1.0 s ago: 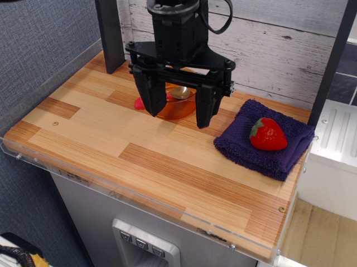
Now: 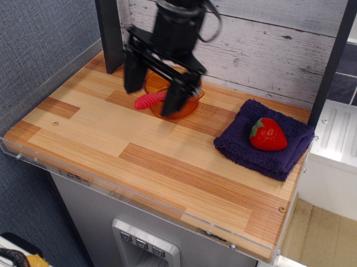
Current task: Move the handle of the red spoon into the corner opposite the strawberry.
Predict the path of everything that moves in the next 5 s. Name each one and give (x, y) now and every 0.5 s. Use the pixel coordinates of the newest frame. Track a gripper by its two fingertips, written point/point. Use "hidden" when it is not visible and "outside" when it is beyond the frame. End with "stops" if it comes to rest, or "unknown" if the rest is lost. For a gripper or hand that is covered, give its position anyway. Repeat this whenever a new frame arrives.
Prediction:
red-handled metal spoon: (162, 97) (162, 97) (162, 97) (162, 97) (162, 97) (162, 96) (163, 86) (161, 76) (150, 64) (102, 73) (78, 82)
black robot gripper: (132, 91)/(169, 113) (124, 88)/(157, 111) (122, 93)/(152, 115) (125, 99)/(150, 116) (128, 104)/(147, 117) (130, 106)/(146, 115) (131, 96)/(147, 105) (129, 86)/(146, 95) (116, 76)/(136, 86) (70, 88)/(90, 96) (46, 99)/(65, 106)

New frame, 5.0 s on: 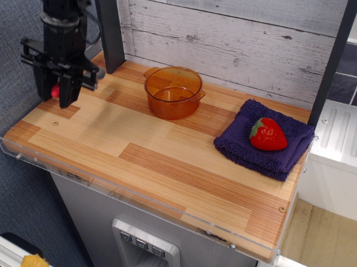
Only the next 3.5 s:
red-handled metal spoon: (78, 82) (72, 96) (67, 107) (63, 113) stops
black robot gripper: (46, 99)/(65, 106) (41, 116)/(60, 122) (35, 129)/(57, 136) (29, 137)/(57, 146) (30, 127)/(61, 138) (35, 95)/(69, 109) (56, 57)/(91, 70) (75, 28)/(110, 41)

